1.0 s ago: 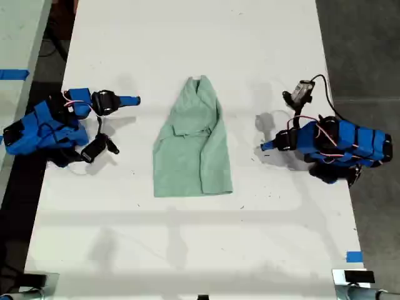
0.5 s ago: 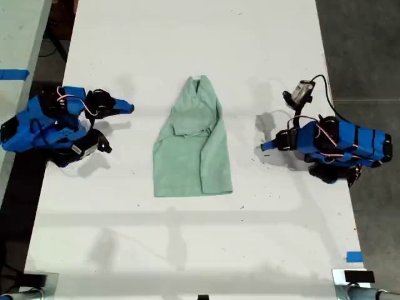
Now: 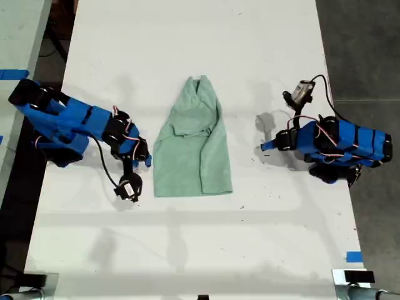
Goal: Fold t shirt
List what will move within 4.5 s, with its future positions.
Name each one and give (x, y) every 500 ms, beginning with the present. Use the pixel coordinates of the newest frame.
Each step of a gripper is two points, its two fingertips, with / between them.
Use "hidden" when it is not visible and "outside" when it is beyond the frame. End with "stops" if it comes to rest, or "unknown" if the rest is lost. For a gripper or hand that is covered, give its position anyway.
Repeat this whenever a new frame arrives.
green t-shirt: (193, 144) (193, 144) (188, 144) stops
robot's left gripper: (146, 164)/(150, 164) (154, 174)/(167, 173) (148, 168)/(148, 168) (168, 161)/(168, 161) (190, 165)/(203, 167) (160, 100)/(160, 100) (145, 110)/(145, 110) (140, 101)/(140, 101) stops

